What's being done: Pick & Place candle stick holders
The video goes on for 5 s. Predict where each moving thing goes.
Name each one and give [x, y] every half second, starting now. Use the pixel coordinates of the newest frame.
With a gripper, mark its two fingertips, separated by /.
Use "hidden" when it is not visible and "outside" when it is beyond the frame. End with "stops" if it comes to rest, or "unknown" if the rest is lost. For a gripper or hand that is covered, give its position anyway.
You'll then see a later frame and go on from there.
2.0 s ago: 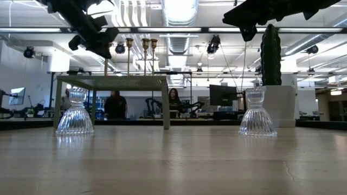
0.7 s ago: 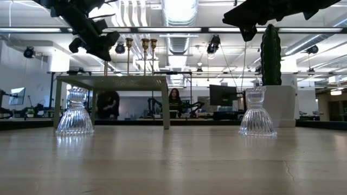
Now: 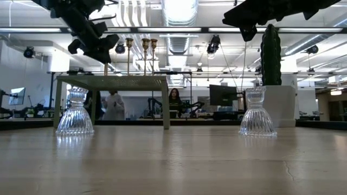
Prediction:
robot's left gripper: [105, 62]/[109, 62] [97, 57]/[106, 56] [98, 48]/[103, 41] [125, 45]/[126, 36] [132, 62]/[136, 59] [137, 60]/[142, 59] [140, 62]/[146, 61] [142, 66]/[146, 65] [144, 64]/[144, 64] [141, 65]/[141, 65] [140, 63]/[141, 63]

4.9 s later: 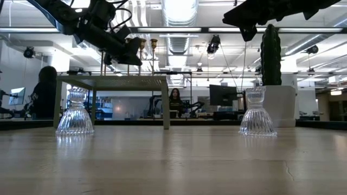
robot's left gripper: [140, 64]/[141, 63] [140, 63]/[141, 63] [141, 63]/[141, 63] [142, 62]/[143, 62] [141, 63]/[143, 62] [139, 64]/[144, 62] [133, 55]/[138, 51] [136, 42]/[139, 35] [106, 52]/[108, 44] [79, 61]/[86, 61] [82, 55]/[90, 58]

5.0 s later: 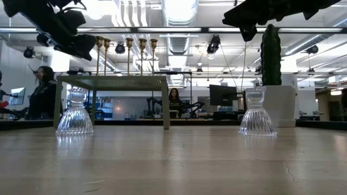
robot's left gripper: [82, 55]/[90, 58] [87, 58]/[96, 59] [90, 59]/[99, 60] [97, 62]/[102, 61] [102, 62]/[102, 62] [104, 62]/[105, 61] [111, 35]/[111, 33] [119, 22]/[117, 20] [75, 51]/[75, 51] [56, 93]/[55, 92] [62, 110]/[62, 105]

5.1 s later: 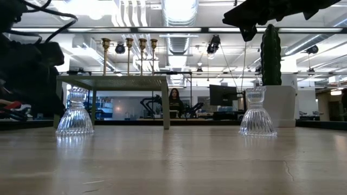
ribbed glass candle holder: [76, 112] [76, 112] [76, 112] [76, 112] [79, 110] [82, 107] [84, 77] [86, 40] [81, 50] [76, 61] [79, 62]
robot's left gripper: [64, 111]/[64, 106] [72, 111]/[75, 106] [77, 110]/[78, 104] [81, 106]/[81, 101] [84, 106]/[84, 104] [86, 102]/[86, 100] [99, 73]/[100, 70] [86, 33]/[90, 32] [79, 44]/[85, 43] [77, 55]/[82, 55] [78, 59]/[84, 59]

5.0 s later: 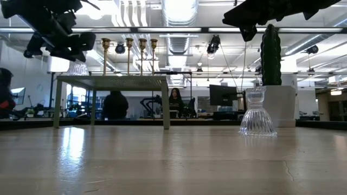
robot's left gripper: [78, 59]/[84, 59] [79, 63]/[85, 63] [81, 65]/[86, 65] [79, 65]/[88, 65] [80, 60]/[89, 60] [76, 58]/[88, 57] [74, 56]/[83, 52] [91, 42]/[91, 26] [103, 11]/outside [107, 18]/outside [107, 21]/outside
robot's right gripper: [224, 17]/[223, 21] [224, 17]/[223, 21] [224, 17]/[223, 21] [224, 17]/[223, 21] [224, 17]/[223, 21] [224, 17]/[223, 21] [224, 17]/[223, 21] [224, 17]/[223, 21] [225, 11]/[224, 15] [225, 8]/[223, 13] [230, 4]/[228, 10]

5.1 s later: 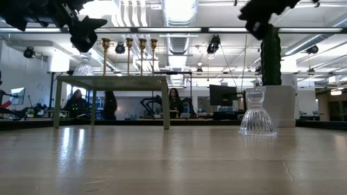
robot's left gripper: [107, 22]/[96, 0] [107, 23]/[96, 2] [107, 24]/[97, 3] [109, 31]/[101, 11] [111, 38]/[103, 19] [111, 43]/[104, 24] [110, 43]/[103, 23] [108, 43]/[101, 23] [104, 52]/[97, 32] [101, 54]/[94, 33] [108, 54]/[102, 37]
robot's right gripper: [240, 11]/[239, 15] [328, 23]/[328, 25] outside outside outside outside outside outside outside outside outside

